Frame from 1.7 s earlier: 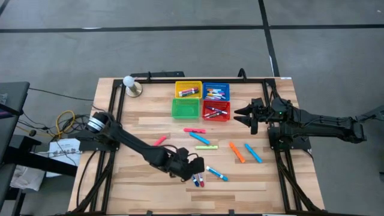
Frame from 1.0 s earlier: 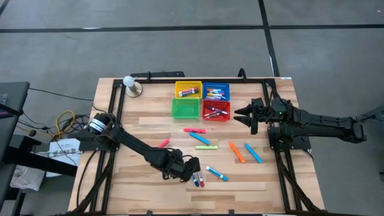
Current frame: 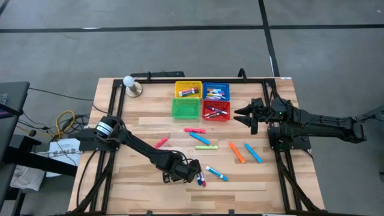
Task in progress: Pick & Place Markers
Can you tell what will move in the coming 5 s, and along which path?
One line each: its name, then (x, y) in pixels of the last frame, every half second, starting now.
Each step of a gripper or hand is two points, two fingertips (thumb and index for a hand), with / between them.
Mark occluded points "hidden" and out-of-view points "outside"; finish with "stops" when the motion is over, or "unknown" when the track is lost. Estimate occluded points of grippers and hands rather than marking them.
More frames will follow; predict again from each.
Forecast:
dark blue capped marker: (197, 173) (197, 173) (195, 174) (192, 176) (187, 177) (183, 178) (183, 178) (183, 178) (183, 178) (182, 178) (180, 179)
robot's left gripper: (185, 178)/(191, 175) (192, 170)/(199, 167) (191, 170)/(198, 168) (188, 175)/(195, 173) (179, 177)/(186, 176) (178, 177)/(185, 176) (178, 177)/(185, 176) (179, 176)/(186, 175) (179, 175)/(186, 175) (176, 179)/(183, 179) (176, 180)/(178, 180)

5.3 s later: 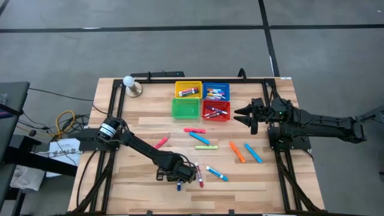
dark blue capped marker: (179, 179) (179, 168) (181, 144) (179, 114) (175, 94) (170, 84) (175, 83) (181, 83) (185, 84) (187, 88) (188, 91)
robot's left gripper: (175, 180)/(178, 180) (179, 172)/(182, 172) (182, 145)/(185, 146) (179, 111)/(181, 112) (176, 95)/(177, 96) (171, 82)/(173, 85) (178, 82)/(179, 85) (186, 81)/(186, 84) (189, 82)/(190, 85) (191, 86)/(191, 89) (190, 91)/(190, 94)

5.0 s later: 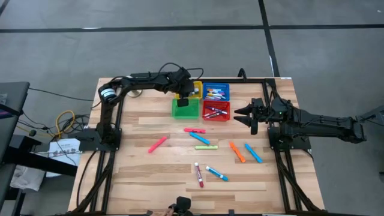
robot's left gripper: (190, 91)/(190, 94) (190, 91)/(190, 93) (191, 89)/(191, 93) (189, 76)/(191, 82) (172, 87)/(176, 91) (177, 109)/(181, 112) (181, 130)/(185, 132) (189, 153)/(194, 154) (196, 169)/(201, 169) stops

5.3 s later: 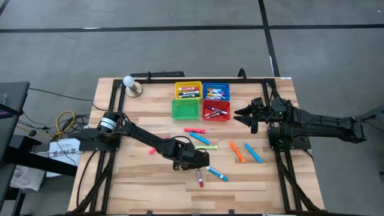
red capped marker: (199, 175) (199, 176) (198, 177) (196, 175) (193, 167) (189, 159) (186, 149) (185, 136) (182, 118) (177, 99) (176, 87)
robot's left gripper: (196, 168)/(202, 167) (194, 169)/(200, 169) (193, 176)/(197, 175) (194, 173)/(197, 173) (194, 163)/(197, 163) (189, 156)/(192, 156) (186, 145)/(188, 145) (186, 133)/(188, 134) (186, 116)/(187, 118) (180, 94)/(182, 96) (181, 82)/(182, 84)

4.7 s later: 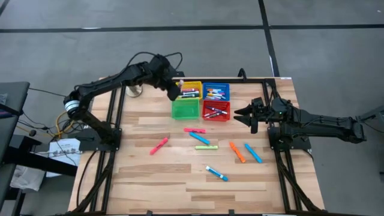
red capped marker: (175, 91) (176, 83) (183, 77) (185, 84) (187, 88) (188, 90) stops
human hand: outside outside (168, 215)/(166, 211) (172, 212)/(170, 206) (176, 213)/(173, 207) (177, 212)/(174, 207) (178, 211)/(175, 206) (179, 211)/(175, 205) outside outside outside
robot's left gripper: (179, 88)/(180, 90) (182, 81)/(183, 83) (190, 75)/(191, 78) (191, 82)/(191, 85) (192, 86)/(192, 89) (193, 90)/(193, 92) (192, 88)/(192, 91) (192, 87)/(192, 91) (197, 82)/(198, 86) (202, 101)/(203, 106) (193, 120)/(194, 125)
robot's right gripper: (233, 117)/(234, 112) (233, 117)/(234, 112) (233, 117)/(234, 112) (233, 117)/(234, 112) (233, 116)/(234, 111) (233, 116)/(234, 111) (233, 116)/(234, 111) (233, 116)/(234, 111) (233, 116)/(234, 111) (234, 121)/(233, 117) (236, 134)/(234, 128)

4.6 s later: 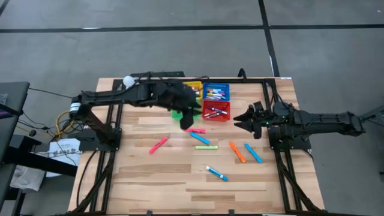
robot's left gripper: (202, 107)/(203, 112) (189, 121)/(190, 126) (168, 131)/(168, 136) (159, 134)/(159, 138) (156, 138)/(155, 143) stops
robot's right gripper: (234, 124)/(233, 119) (237, 135)/(234, 130) (237, 144)/(234, 138) (225, 163)/(224, 156) (220, 183)/(221, 178) (221, 184)/(225, 178) (220, 182)/(224, 174) (220, 181)/(226, 174) (223, 177)/(226, 174) (223, 175)/(224, 173) (210, 178)/(212, 176)

